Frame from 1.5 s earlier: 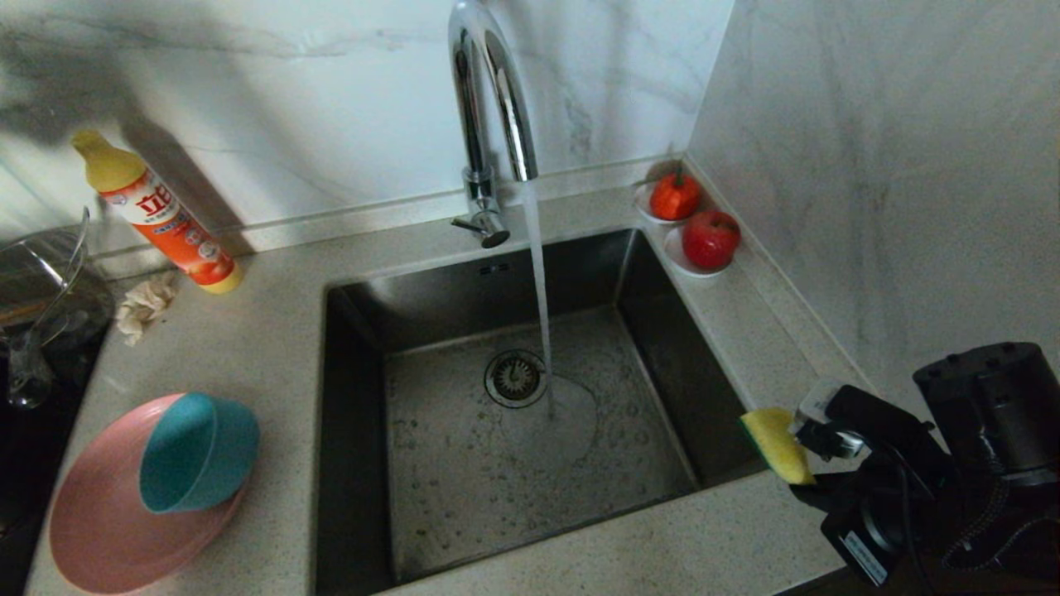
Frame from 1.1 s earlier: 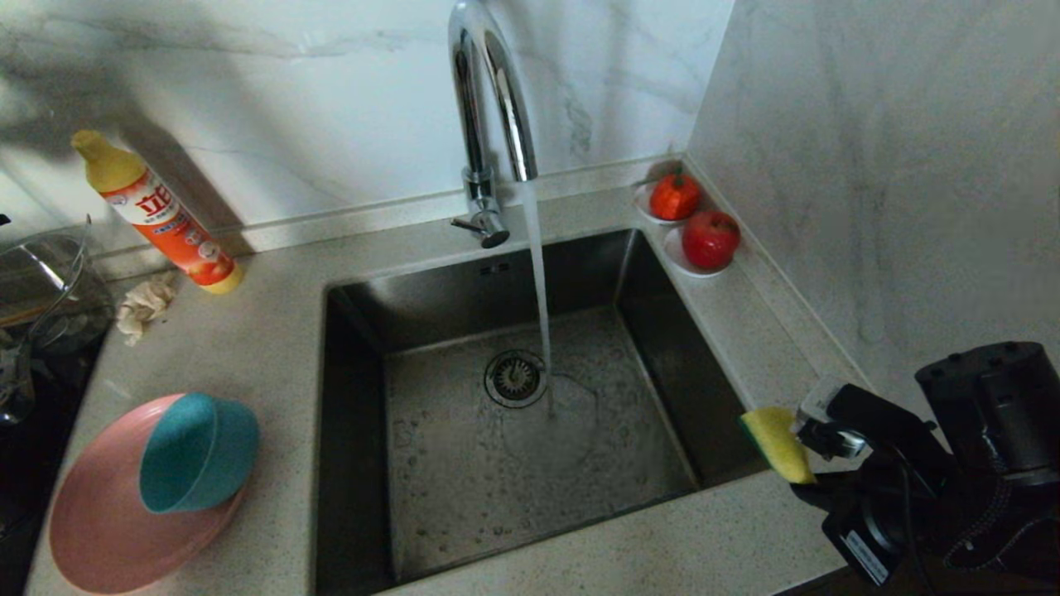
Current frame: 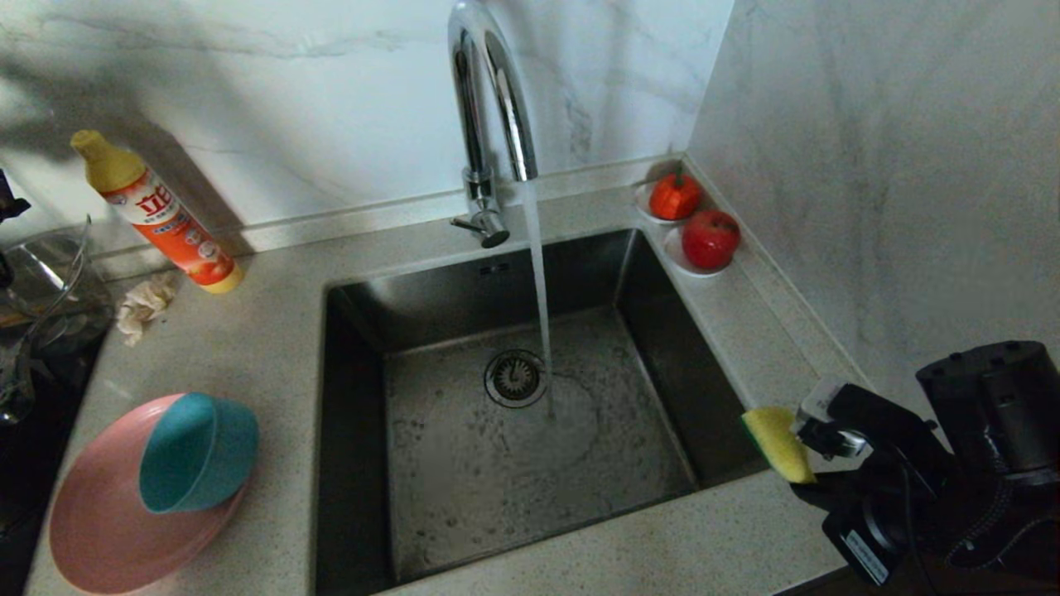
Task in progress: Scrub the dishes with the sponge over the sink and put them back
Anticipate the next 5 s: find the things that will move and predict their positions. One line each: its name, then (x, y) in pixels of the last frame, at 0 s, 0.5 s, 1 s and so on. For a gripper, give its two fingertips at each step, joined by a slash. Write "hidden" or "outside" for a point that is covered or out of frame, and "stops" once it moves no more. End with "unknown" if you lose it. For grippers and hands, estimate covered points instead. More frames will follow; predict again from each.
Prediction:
robot's left gripper: outside outside outside outside outside outside outside outside/(66, 488) outside/(106, 466) (1, 532)/(113, 448) (1, 525)/(110, 437)

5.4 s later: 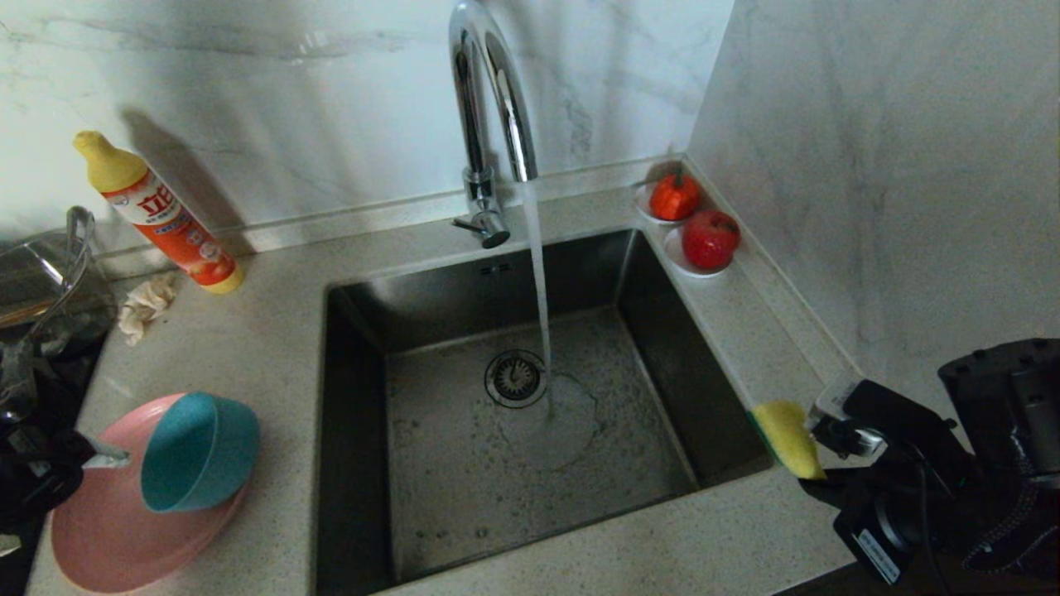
blue bowl: (199, 452) (199, 452) (199, 452) (199, 452) (194, 454) (178, 455) (161, 429) (144, 378) (189, 345) (301, 327) (412, 310)
robot's left gripper: (16, 550)/(125, 463) (56, 548)/(156, 464) (75, 560)/(173, 475) (93, 552)/(184, 468) (114, 539)/(176, 481) (144, 504)/(146, 502) (125, 474)/(127, 472) (93, 418)/(96, 416) (159, 382)/(162, 380) (286, 355)/(288, 354) (380, 341)/(382, 340)

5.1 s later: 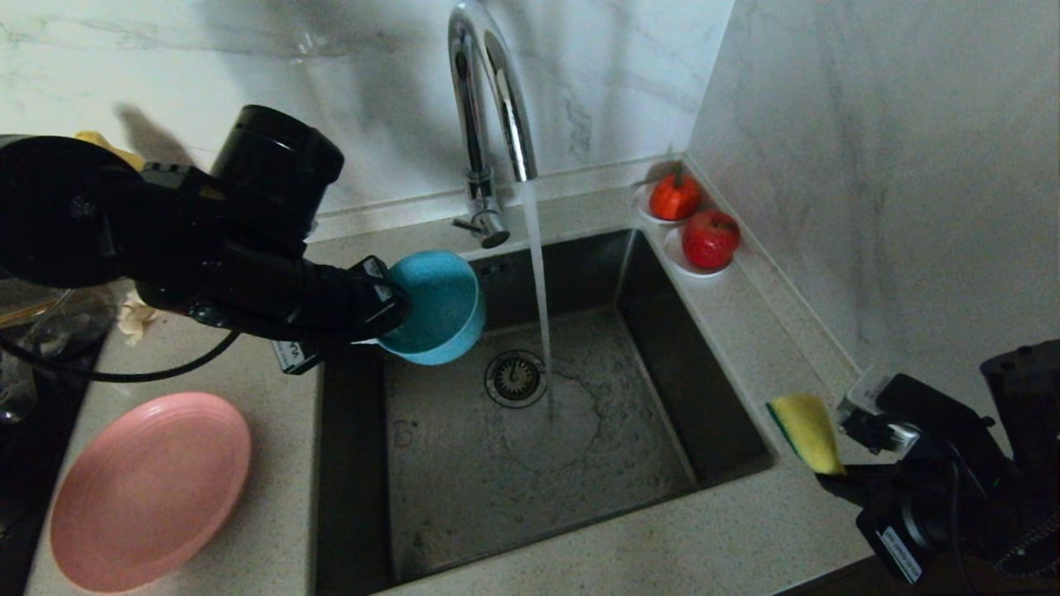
blue bowl: (427, 308) (458, 298) (489, 289) (504, 287) (507, 290) (511, 294) (490, 294) (464, 294) (437, 293) (405, 295) (379, 269)
yellow and green sponge: (807, 439) (809, 441) (811, 444) (813, 446) (814, 448) (816, 450) (816, 453) (816, 456) (815, 459) (817, 464) (823, 469)
robot's left gripper: (389, 340)/(391, 339) (436, 333)/(438, 332) (461, 324)/(463, 322) (472, 315)/(473, 313) (480, 319)/(482, 318) (475, 326)/(476, 324) (471, 334)/(473, 333) (429, 329)/(432, 328) (384, 299)/(386, 299) (349, 292)/(352, 292) (329, 246)/(332, 247)
robot's right gripper: (828, 478)/(830, 476) (827, 480)/(829, 478) (829, 483)/(830, 481) (835, 484)/(836, 483) (837, 486)/(838, 484) (837, 490)/(838, 489) (836, 492)/(838, 491) (836, 493)/(838, 491) (835, 500)/(836, 498) (836, 508)/(837, 506) (842, 511)/(844, 509)

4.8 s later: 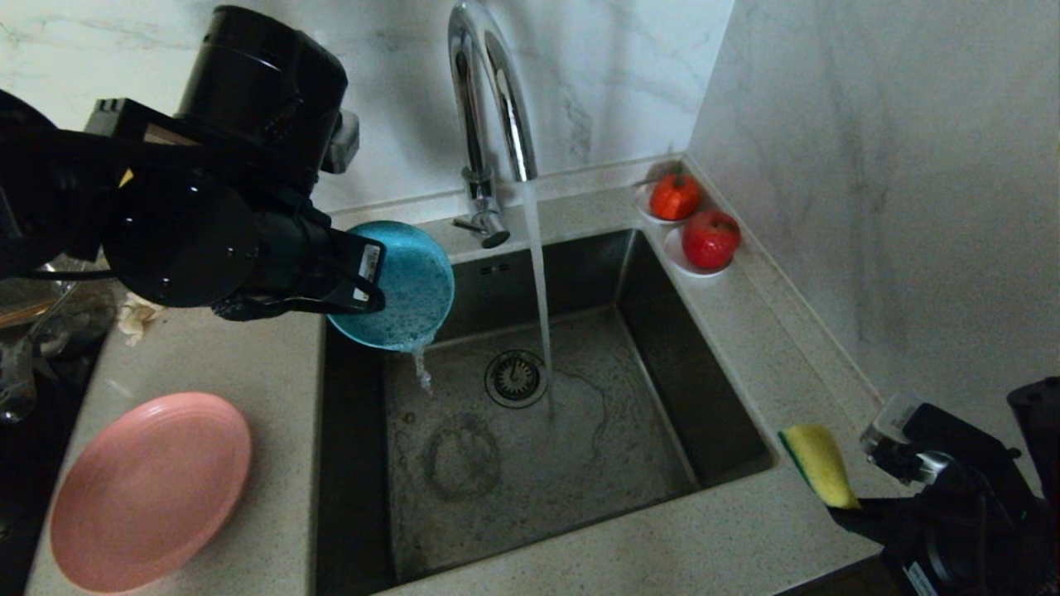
blue bowl: (386, 286) (369, 243) (380, 230) (393, 219) (399, 242) (405, 251) (412, 262) (413, 269) (404, 264) (377, 319) (371, 406)
yellow and green sponge: (821, 469) (825, 469) (822, 469) (820, 469) (815, 469) (812, 465) (807, 463) (800, 461) (797, 464) (802, 501) (808, 548)
robot's left gripper: (335, 267)/(338, 268) (319, 217)/(322, 218) (343, 177)/(346, 178) (350, 179)/(353, 181) (354, 202)/(357, 203) (355, 223)/(358, 224) (356, 236)/(359, 237) (363, 253)/(366, 255) (355, 231)/(358, 232) (321, 274)/(324, 276) (350, 332)/(353, 335)
robot's right gripper: (840, 512)/(841, 510) (843, 510)/(845, 508) (840, 511)/(842, 509) (839, 511)/(841, 509) (834, 511)/(836, 510) (832, 508)/(833, 507) (824, 501)/(826, 499) (821, 502)/(823, 500) (811, 507)/(812, 505) (816, 548)/(817, 546) outside

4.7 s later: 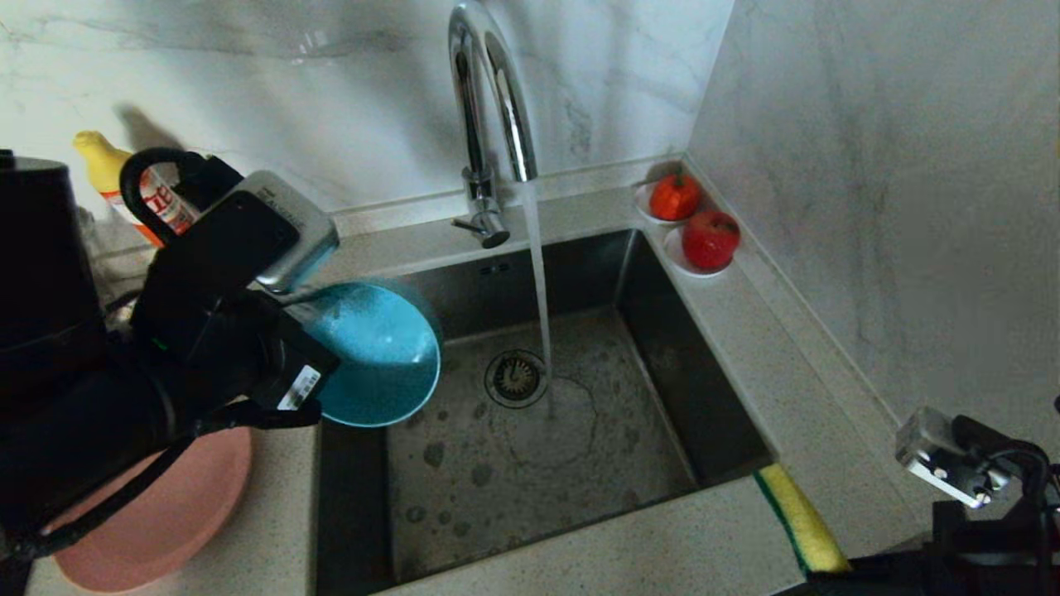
blue bowl: (364, 353) (377, 453) (396, 460) (415, 459) (436, 455) (468, 429) (478, 415) (485, 396) (491, 370) (497, 376) (502, 394)
yellow and green sponge: (805, 528) (811, 565) (773, 576) (732, 585) (690, 589) (646, 558) (608, 579) (573, 594) (544, 594) (552, 565) (572, 528)
robot's left gripper: (330, 303)/(333, 305) (348, 384)/(351, 387) (360, 422)/(362, 425) (394, 395)/(397, 397) (402, 390)/(404, 392) (422, 383)/(425, 384) (433, 368)/(436, 369) (433, 349)/(436, 351) (434, 336)/(437, 337) (436, 336)/(439, 337) (442, 355)/(445, 357)
robot's right gripper: (818, 579)/(818, 577) outside outside outside outside outside outside outside outside outside outside

